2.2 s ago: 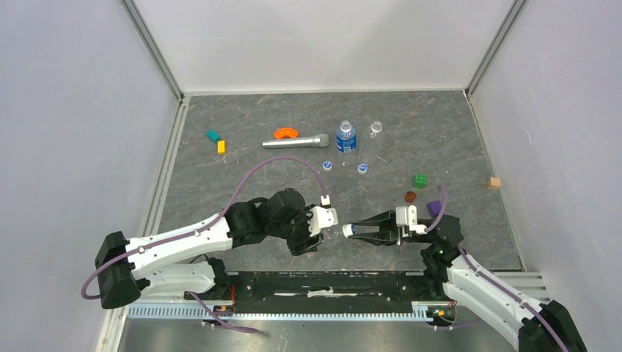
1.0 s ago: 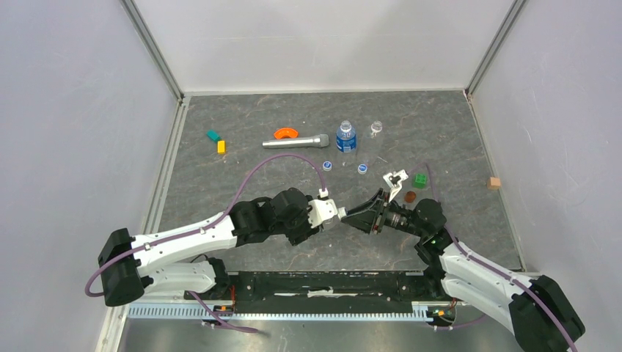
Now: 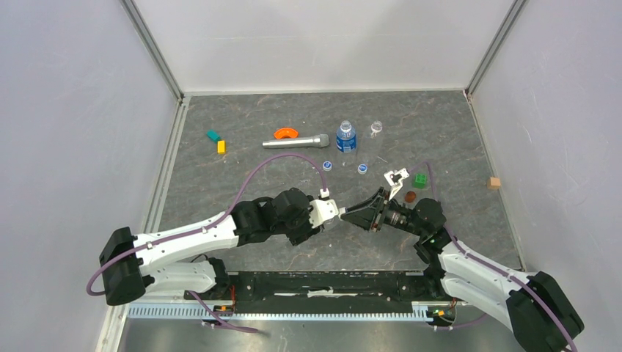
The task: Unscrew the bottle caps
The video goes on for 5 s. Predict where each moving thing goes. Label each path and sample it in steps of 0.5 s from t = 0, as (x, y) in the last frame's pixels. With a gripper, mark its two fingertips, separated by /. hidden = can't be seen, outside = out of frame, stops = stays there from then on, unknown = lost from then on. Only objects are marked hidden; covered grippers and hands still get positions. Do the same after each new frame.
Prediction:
white and blue bottle cap: (342, 212) (343, 219) (345, 228) (343, 211) (341, 208) (340, 207) (342, 213) (343, 221) (342, 218) (338, 208) (339, 211)
robot's left gripper: (306, 218)/(312, 233) (309, 224)/(313, 239) (311, 235)/(314, 251) (310, 215)/(316, 231) (306, 210)/(313, 226) (306, 212)/(313, 228) (307, 214)/(313, 229) (313, 232)/(316, 249) (308, 222)/(313, 238) (302, 213)/(309, 228) (303, 215)/(310, 231)
robot's right gripper: (342, 214)/(343, 211) (343, 222)/(344, 216) (344, 234)/(344, 224) (344, 225)/(346, 207) (341, 212)/(346, 202) (341, 207)/(344, 201) (341, 208)/(342, 204) (345, 231)/(344, 223) (347, 226)/(349, 206) (345, 214)/(351, 199) (341, 215)/(344, 206)

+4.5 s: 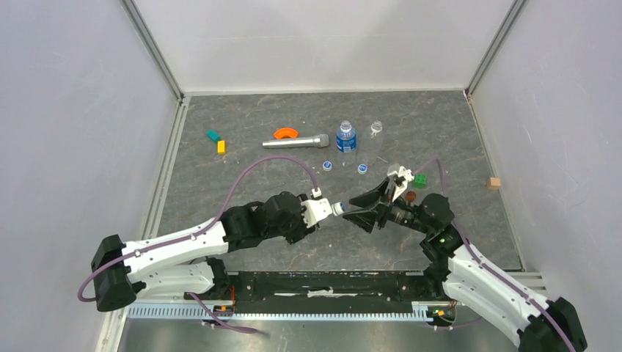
clear plastic bottle: (308, 222) (309, 224) (309, 224) (309, 226) (308, 222) (306, 219) (304, 216) (306, 220) (308, 225) (309, 233) (310, 239)
white and blue bottle cap: (338, 208) (339, 211) (339, 212) (339, 214) (337, 209) (335, 204) (333, 199) (335, 205) (338, 212) (340, 224) (342, 233)
robot's left gripper: (302, 213)/(309, 229) (304, 216)/(310, 231) (305, 216)/(311, 232) (305, 217)/(311, 233) (309, 234)/(312, 250) (307, 235)/(310, 251) (300, 208)/(308, 223) (303, 215)/(310, 230) (302, 214)/(308, 230) (308, 228)/(312, 244) (306, 235)/(309, 252)
robot's right gripper: (343, 214)/(349, 201) (341, 215)/(344, 206) (341, 212)/(342, 208) (341, 214)/(342, 210) (342, 232)/(341, 224) (340, 233)/(338, 221) (343, 225)/(348, 207) (338, 210)/(344, 201) (337, 211)/(339, 208) (341, 230)/(341, 222) (342, 237)/(341, 228)

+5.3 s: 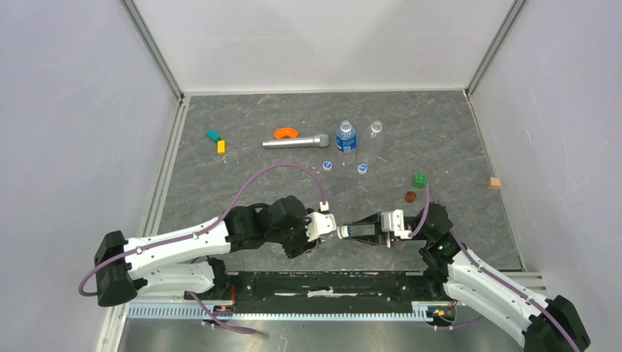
clear plastic bottle: (311, 237) (311, 236) (313, 237) (315, 231) (305, 216) (302, 213) (305, 218) (307, 221) (307, 222) (305, 226) (308, 234)
white and blue bottle cap: (343, 231) (343, 230) (345, 230) (346, 221) (332, 200) (327, 194) (332, 202) (334, 205) (334, 206) (333, 212) (340, 225)
robot's left gripper: (307, 234)/(311, 250) (307, 233)/(311, 249) (312, 231)/(315, 247) (314, 223)/(318, 239) (298, 204)/(307, 218) (291, 199)/(301, 212) (294, 204)/(303, 218) (295, 204)/(303, 218) (295, 203)/(303, 217) (299, 211)/(306, 226) (309, 228)/(313, 245)
robot's right gripper: (343, 235)/(343, 226) (343, 233)/(343, 225) (342, 238)/(341, 225) (342, 239)/(341, 220) (344, 221)/(350, 207) (345, 202)/(354, 196) (343, 196)/(350, 193) (335, 204)/(340, 202) (335, 205)/(337, 204) (336, 212)/(337, 208) (341, 228)/(340, 219)

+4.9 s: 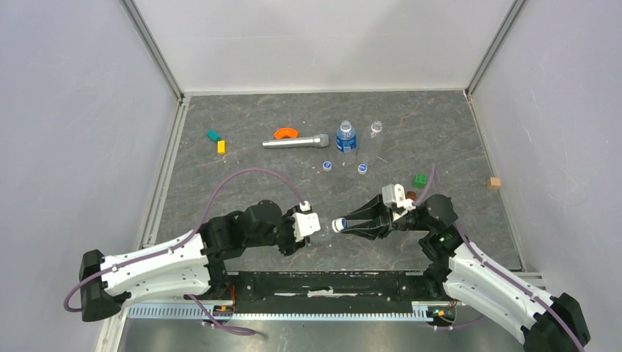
clear plastic bottle: (308, 233) (311, 235) (314, 236) (312, 228) (296, 204) (275, 192) (275, 192) (275, 192) (278, 192) (281, 194) (294, 204)
white and blue bottle cap: (339, 225) (343, 228) (346, 229) (349, 220) (358, 200) (350, 202) hidden hidden hidden (350, 201) (350, 201)
robot's left gripper: (308, 226)/(312, 243) (314, 240)/(314, 256) (315, 243)/(315, 260) (316, 230)/(318, 246) (288, 199)/(299, 212) (270, 190)/(284, 199) (270, 190)/(284, 199) (270, 191)/(284, 200) (276, 192)/(290, 202) (278, 193)/(292, 202) (292, 201)/(303, 212)
robot's right gripper: (341, 227)/(340, 218) (345, 233)/(344, 223) (349, 238)/(347, 228) (352, 222)/(352, 212) (356, 197)/(360, 189) (347, 207)/(351, 204) (345, 205)/(350, 203) (349, 199)/(355, 197) (348, 195)/(358, 191) (350, 204)/(358, 201) (343, 191)/(357, 183)

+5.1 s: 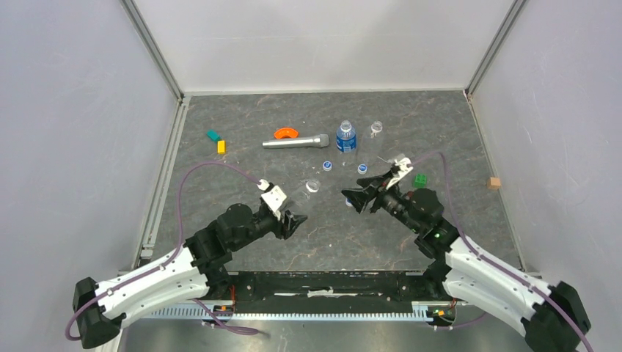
clear plastic bottle: (296, 206) (313, 215) (317, 216) (318, 217) (325, 210) (333, 199) (335, 193) stops
robot's left gripper: (296, 203)/(307, 215) (316, 217)/(323, 231) (319, 217)/(325, 231) (315, 209)/(328, 232) (295, 195)/(315, 214) (275, 193)/(300, 206) stops
robot's right gripper: (343, 189)/(356, 180) (335, 198)/(341, 186) (332, 199)/(334, 195) (331, 202)/(333, 198) (333, 192)/(338, 187) (332, 178)/(338, 173) (332, 171)/(338, 167) (332, 169)/(339, 166) (331, 170)/(340, 165) stops

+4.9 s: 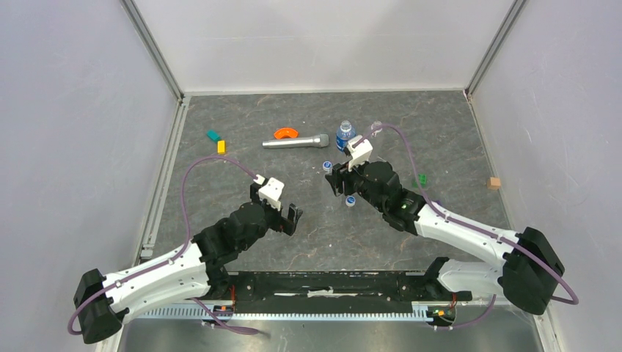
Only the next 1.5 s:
robot's left gripper: (277, 197)/(301, 210) (277, 197)/(301, 210) (275, 197)/(299, 211) (237, 173)/(263, 171)
robot's right gripper: (328, 173)/(343, 165) (328, 175)/(344, 165) (355, 170)/(378, 161) (421, 169)/(449, 172)

